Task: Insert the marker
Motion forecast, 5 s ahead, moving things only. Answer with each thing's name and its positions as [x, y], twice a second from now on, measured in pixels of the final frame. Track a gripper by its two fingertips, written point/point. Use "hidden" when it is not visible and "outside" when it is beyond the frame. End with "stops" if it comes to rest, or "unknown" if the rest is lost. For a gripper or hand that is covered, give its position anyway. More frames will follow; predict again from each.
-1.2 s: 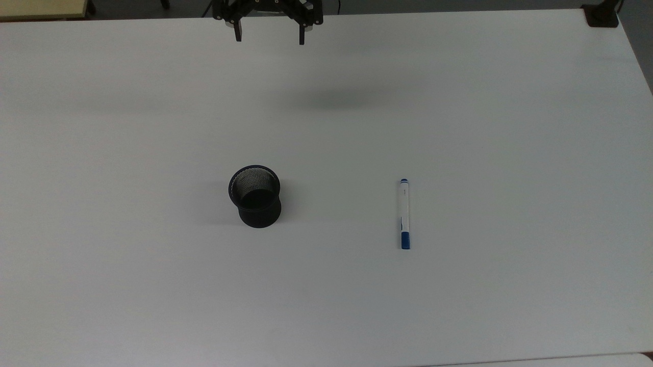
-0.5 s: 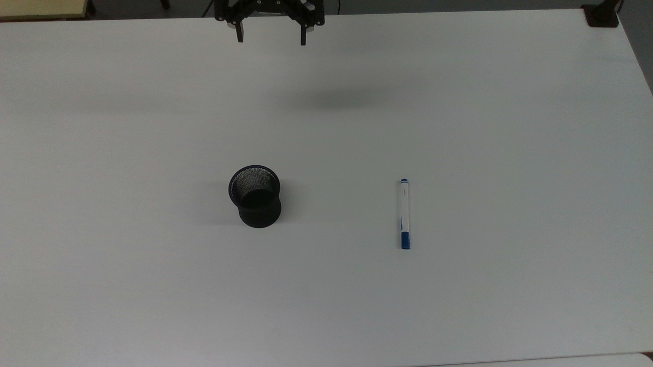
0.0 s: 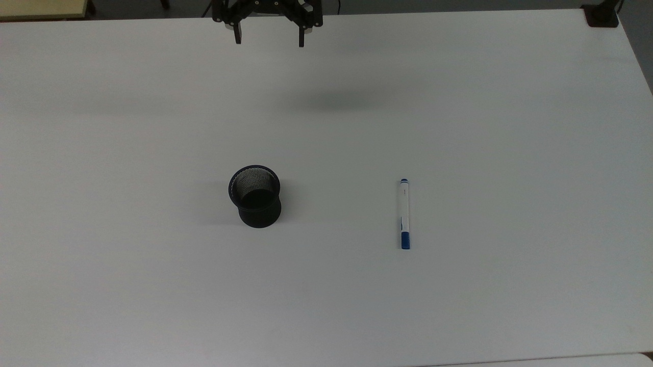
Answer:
white marker with blue cap: [405, 214] [405, 214] [405, 214] [405, 214] [405, 214] [403, 214] [401, 214] [399, 214] [397, 214] [389, 218] [359, 185]
gripper: [241, 40]/[298, 43] [246, 77]/[304, 79] [303, 128]/[358, 127] [353, 175]/[402, 173] [370, 206]/[412, 207] [387, 226]/[417, 227] [393, 233]/[405, 233] [391, 234]/[401, 235] [389, 235]/[400, 235] [381, 238]/[389, 239] [350, 204]/[359, 205]

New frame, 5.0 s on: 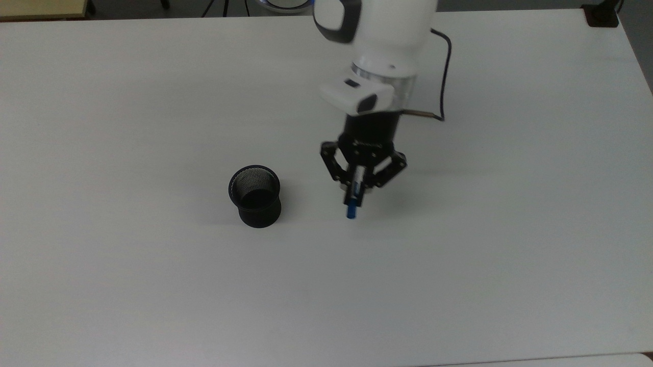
white marker with blue cap: [358, 183] [290, 166] [244, 162] [246, 171] [247, 187] [248, 200] [246, 203] [249, 201] [257, 201] stops
gripper: [348, 202]/[357, 204] [265, 170]/[275, 173] [229, 179]/[238, 182] [239, 187]/[249, 189] [236, 203]/[246, 204] [237, 219]/[247, 220] [239, 220]/[250, 221] [224, 209]/[275, 216] [240, 205]/[294, 211] [278, 167]/[330, 181] [282, 80]/[338, 84]

